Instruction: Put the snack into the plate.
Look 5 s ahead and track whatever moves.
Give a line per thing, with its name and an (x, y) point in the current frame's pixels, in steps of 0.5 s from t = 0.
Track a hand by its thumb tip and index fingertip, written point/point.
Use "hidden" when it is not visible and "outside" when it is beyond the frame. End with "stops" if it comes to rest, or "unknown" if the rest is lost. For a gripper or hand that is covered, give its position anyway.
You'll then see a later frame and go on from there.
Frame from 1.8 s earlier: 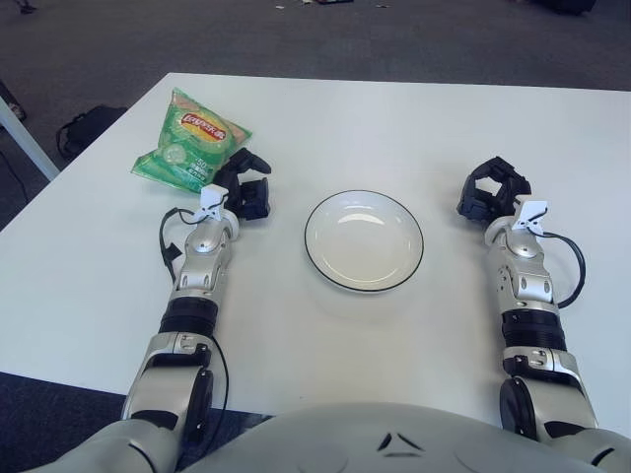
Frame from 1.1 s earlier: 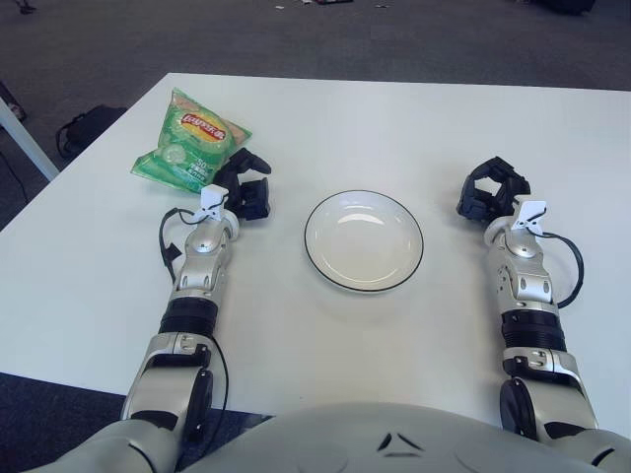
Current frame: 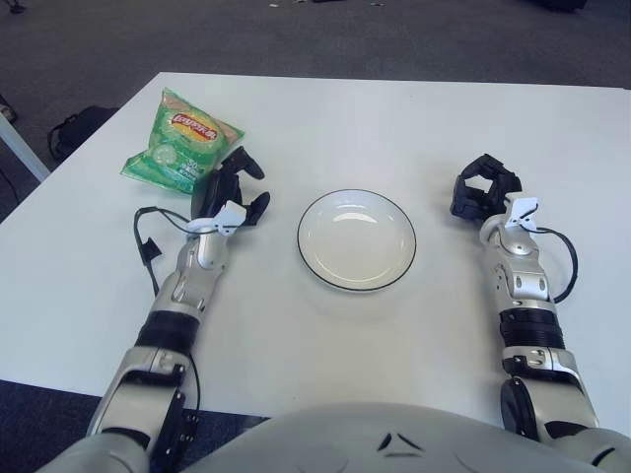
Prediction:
green chip bag: (188, 144) (188, 144) (188, 144) (188, 144) (186, 144) (180, 142) (176, 143) (175, 147) (173, 148) (180, 151) (196, 152)
left robot hand: (267, 194)/(262, 177) (256, 176)/(246, 160) (242, 139)/(219, 101) (231, 118)/(196, 69) (223, 123)/(184, 71) (217, 141)/(181, 92) (213, 158)/(179, 108) (211, 165)/(178, 115) (212, 161)/(181, 118) (213, 159)/(200, 130) (228, 140)/(223, 116)
right robot hand: (459, 177)/(462, 175) (464, 177)/(467, 176) (459, 177)/(462, 176) (452, 179)/(456, 178) (447, 180)/(451, 179) (443, 179)/(449, 177) stops

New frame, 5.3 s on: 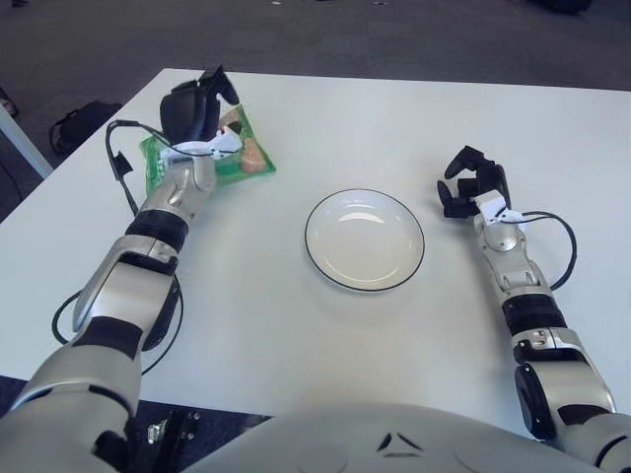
left robot hand: (239, 126)/(237, 102) (255, 102)/(255, 79) (260, 112)/(263, 87) (259, 122)/(259, 100) (251, 139)/(243, 96) (239, 151)/(223, 94) (229, 159)/(208, 102) (223, 167)/(201, 112) (222, 171)/(202, 119) (226, 171)/(215, 126) (229, 173)/(221, 132)

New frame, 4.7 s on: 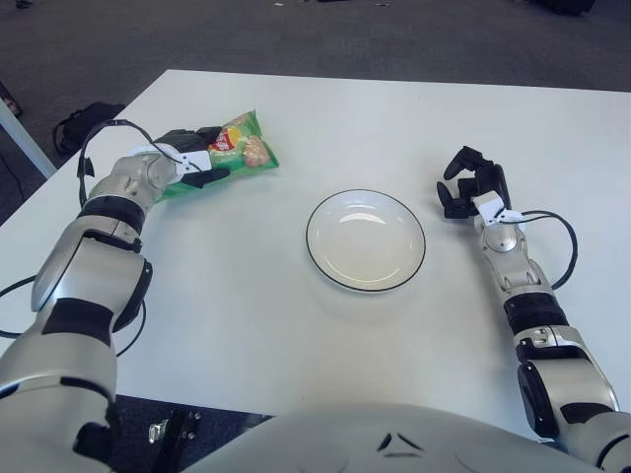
green chip bag: (214, 154) (217, 154) (214, 151) (228, 145) (271, 123) (320, 117) (367, 147) (391, 185) (394, 211) (387, 227) (384, 224)
left robot hand: (229, 171)/(221, 130) (229, 173)/(221, 133) (221, 167)/(216, 128) (234, 160)/(236, 121) (269, 147)/(278, 97) (308, 145)/(325, 87) (344, 169)/(371, 113) (363, 200)/(398, 153) (370, 221)/(410, 185) (367, 232)/(411, 203) (362, 229)/(414, 201)

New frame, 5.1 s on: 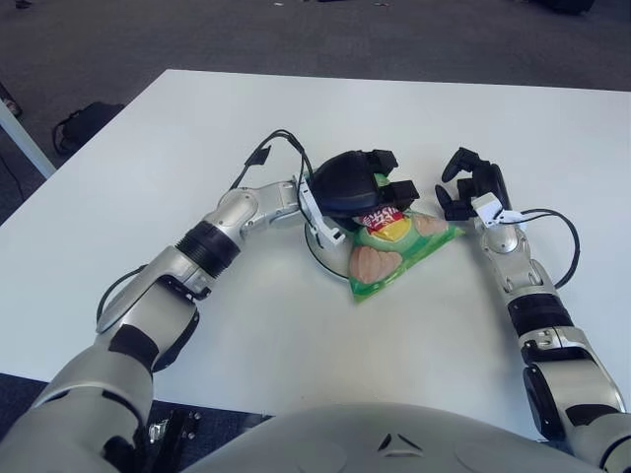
green chip bag: (384, 224) (374, 223) (368, 227) stops
left robot hand: (361, 229)/(414, 201) (338, 241)/(398, 200) (330, 256)/(414, 204) (324, 250)/(431, 177) (307, 214)/(415, 133) (285, 169)/(361, 80) (267, 137)/(327, 39) (256, 122)/(307, 20) (254, 103)/(289, 3) (233, 58)/(259, 0) (242, 53)/(219, 0)

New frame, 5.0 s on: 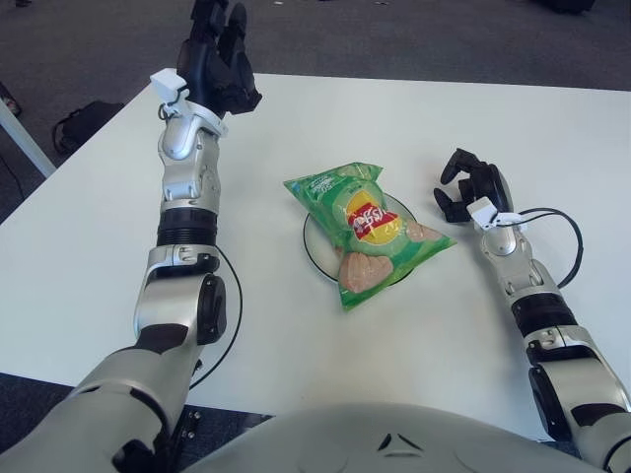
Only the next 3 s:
left robot hand: (242, 53)/(219, 0) (244, 98)/(233, 52) (247, 124)/(247, 96) (250, 151)/(253, 136) (248, 166)/(253, 152) (257, 173)/(259, 158) (267, 178)/(266, 163)

